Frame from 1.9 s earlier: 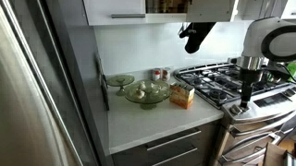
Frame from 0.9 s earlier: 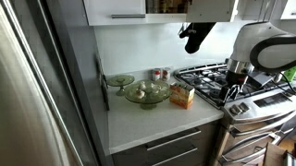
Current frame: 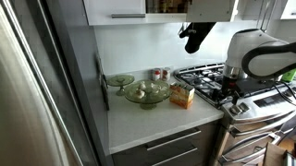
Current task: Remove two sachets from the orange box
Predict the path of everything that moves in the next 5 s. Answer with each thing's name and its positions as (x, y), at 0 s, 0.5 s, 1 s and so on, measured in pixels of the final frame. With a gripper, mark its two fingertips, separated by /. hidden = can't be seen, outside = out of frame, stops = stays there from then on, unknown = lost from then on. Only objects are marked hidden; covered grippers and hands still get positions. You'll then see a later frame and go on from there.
light green sachet: (184, 90) (184, 90) (184, 90) (184, 90) (184, 90) (184, 90) (184, 90) (184, 90) (184, 90) (183, 88) (183, 83)
gripper: (233, 104)/(217, 107) (222, 101)/(204, 99) (210, 95)/(193, 89) (209, 95)/(193, 89) (202, 90)/(187, 83) (196, 89)/(183, 83) (191, 89)/(182, 84) (186, 89)/(183, 87) (185, 89)/(185, 89) (185, 83)/(185, 83) (187, 74)/(187, 74)

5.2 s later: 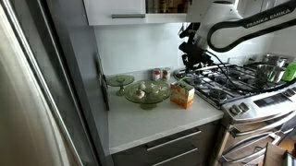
light green sachet: (182, 80) (183, 89) (184, 105) (178, 110) (174, 114) (172, 117) stops
gripper: (187, 73)/(186, 73) (187, 82)/(186, 82) (187, 99)/(187, 99) (181, 105)/(180, 105) (178, 111)/(177, 111) (185, 107)/(177, 104) (195, 95)/(181, 91) (193, 89)/(178, 83) (190, 82)/(177, 78) (185, 86)/(175, 83) (183, 85)/(178, 83)

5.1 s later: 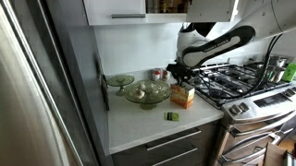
dark green sachet: hidden hidden (179, 82) (182, 83) (186, 92) (187, 105) (185, 110) (182, 112) stops
gripper: (181, 85)/(178, 84) (180, 84)/(180, 84) (182, 73)/(182, 73) (188, 71)/(188, 71) (189, 84)/(189, 84) (189, 99)/(189, 99) (185, 104)/(185, 104) (185, 107)/(185, 107) (191, 106)/(186, 104) (198, 100)/(185, 97) (211, 90)/(196, 87)

